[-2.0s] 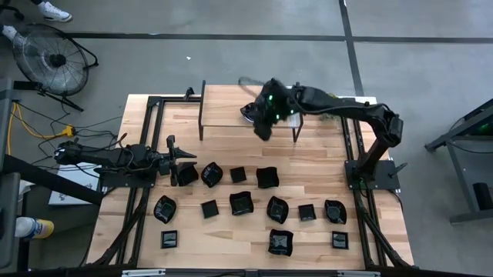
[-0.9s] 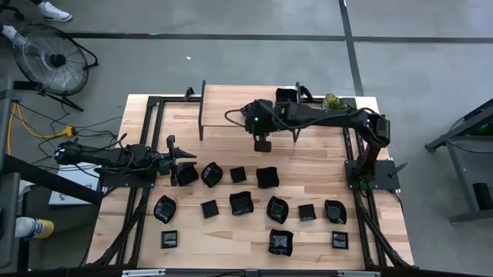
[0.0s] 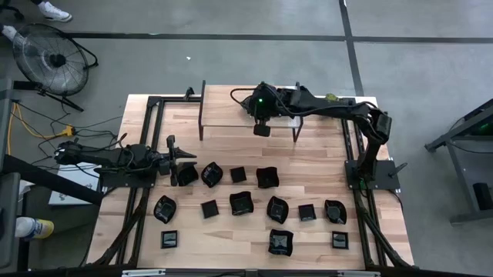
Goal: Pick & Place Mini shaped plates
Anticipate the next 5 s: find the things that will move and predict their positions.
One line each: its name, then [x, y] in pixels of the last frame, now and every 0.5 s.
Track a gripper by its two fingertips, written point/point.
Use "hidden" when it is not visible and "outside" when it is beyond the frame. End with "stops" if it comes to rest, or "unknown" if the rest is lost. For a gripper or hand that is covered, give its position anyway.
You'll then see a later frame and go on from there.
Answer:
robot's right gripper: [253, 113]/[253, 113] [264, 128]/[264, 128] [293, 156]/[293, 156] [308, 180]/[308, 180] [316, 196]/[317, 196] [318, 211]/[324, 208] [322, 210]/[329, 207] [324, 209]/[330, 206] [327, 210]/[330, 208] stops

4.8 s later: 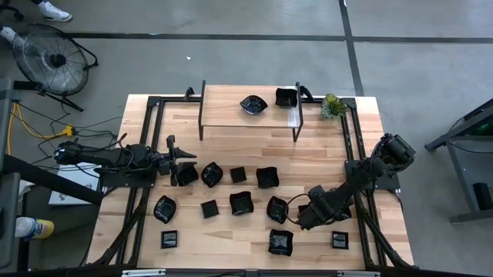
black leaf-shaped mini plate: [340, 209] hidden hidden hidden hidden hidden hidden hidden [250, 153] [244, 162] [242, 168]
robot's left gripper: [197, 159]/[197, 164] [197, 159]/[197, 164] [197, 159]/[197, 164] [197, 159]/[197, 164] [197, 159]/[197, 164] [197, 159]/[197, 164] [197, 159]/[197, 164] [197, 158]/[197, 163] [196, 156]/[197, 162] [200, 157]/[201, 164] [221, 163]/[218, 173]
robot's right gripper: [328, 210]/[328, 210] [321, 204]/[321, 204] [299, 184]/[299, 184] [281, 153]/[281, 153] [264, 131]/[264, 131] [260, 129]/[260, 129] [263, 151]/[263, 151] [264, 157]/[264, 157] [260, 164]/[260, 164] [253, 174]/[253, 174] [252, 177]/[252, 177]

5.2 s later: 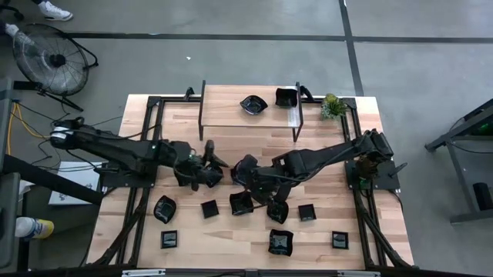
black leaf-shaped mini plate: [242, 171] [241, 173] [241, 176] [240, 178] [240, 175] [240, 154] [242, 132] [247, 113] [251, 106] stops
robot's left gripper: [229, 167]/[225, 176] [234, 172]/[229, 179] [234, 177]/[230, 181] [231, 180]/[231, 181] [232, 181]/[232, 181] [234, 169]/[234, 169] [236, 134]/[236, 134] [244, 115]/[244, 115] [247, 108]/[247, 108] stops
robot's right gripper: [254, 181]/[254, 181] [253, 184]/[253, 184] [250, 185]/[250, 185] [249, 185]/[249, 185] [247, 186]/[246, 186] [257, 160]/[255, 151] [282, 157]/[285, 147] [293, 161]/[296, 152] [300, 164]/[304, 156] [297, 168]/[302, 161] [296, 170]/[300, 162]

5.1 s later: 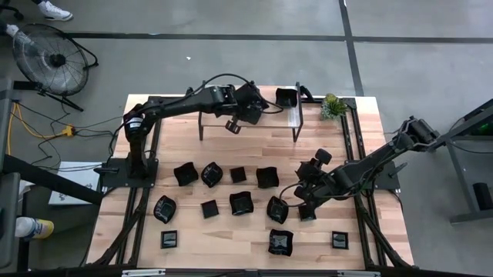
black wavy square mini plate: [267, 177] [267, 177] [267, 177] [267, 177] [267, 177] [267, 177] [267, 177] [267, 178] [267, 178] [271, 163] [278, 138]
robot's left gripper: [250, 109]/[250, 110] [250, 107]/[249, 109] [250, 103]/[247, 110] [247, 107]/[242, 116] [231, 133]/[225, 141] [229, 146]/[225, 154] [222, 153]/[219, 161] stops
robot's right gripper: [296, 170]/[300, 162] [296, 171]/[300, 163] [296, 171]/[300, 163] [296, 176]/[300, 167] [291, 184]/[296, 177] [283, 183]/[289, 178] [278, 183]/[284, 179] [276, 182]/[282, 179] [276, 180]/[279, 178] [278, 179]/[278, 179] [288, 147]/[288, 147]

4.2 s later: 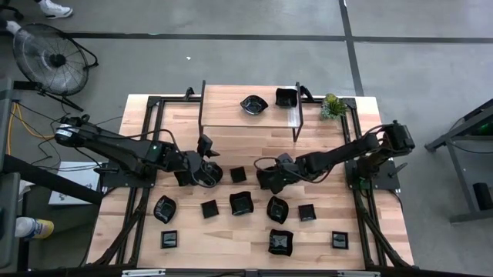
black wavy square mini plate: [267, 178] [274, 153] [281, 128] [287, 102] [284, 91] [287, 91] [287, 93] [285, 96] stops
robot's left gripper: [220, 154]/[217, 162] [221, 154]/[218, 162] [221, 152]/[218, 160] [222, 151]/[219, 159] [221, 151]/[219, 159] [221, 153]/[219, 162] [221, 153]/[218, 162] [221, 154]/[219, 162] [221, 156]/[219, 165] [221, 156]/[219, 165] [221, 166]/[219, 175]
robot's right gripper: [277, 178]/[278, 178] [278, 175]/[278, 175] [295, 127]/[295, 127] [295, 103]/[295, 103] [293, 91]/[293, 91] [296, 93]/[296, 93] [297, 95]/[297, 95] [295, 95]/[297, 95] [302, 94]/[305, 92] [312, 117]/[314, 114] [303, 146]/[305, 142]

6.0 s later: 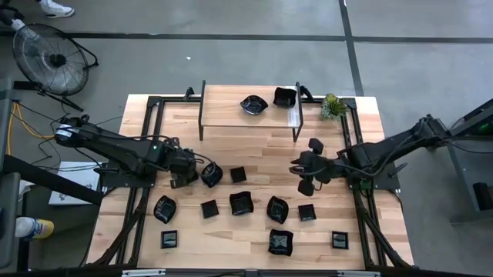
black wavy square mini plate: [186, 174] [186, 174] [186, 174] [186, 176] [189, 174] [200, 164] [220, 151] [236, 142] [247, 138] [251, 134] [254, 129]
robot's left gripper: [184, 158]/[185, 167] [180, 161]/[182, 169] [182, 164]/[183, 171] [182, 168]/[182, 169] [184, 168]/[184, 168] [197, 153]/[197, 153] [212, 142]/[212, 142] [225, 139]/[225, 139] [236, 135]/[236, 135] [240, 131]/[240, 131] [243, 127]/[243, 127]
robot's right gripper: [289, 168]/[290, 164] [290, 172]/[291, 167] [290, 172]/[291, 167] [290, 172]/[291, 167] [290, 172]/[291, 167] [290, 168]/[292, 163] [282, 167]/[285, 162] [263, 165]/[267, 160] [253, 155]/[260, 147] [255, 143]/[262, 136] [255, 136]/[263, 130]

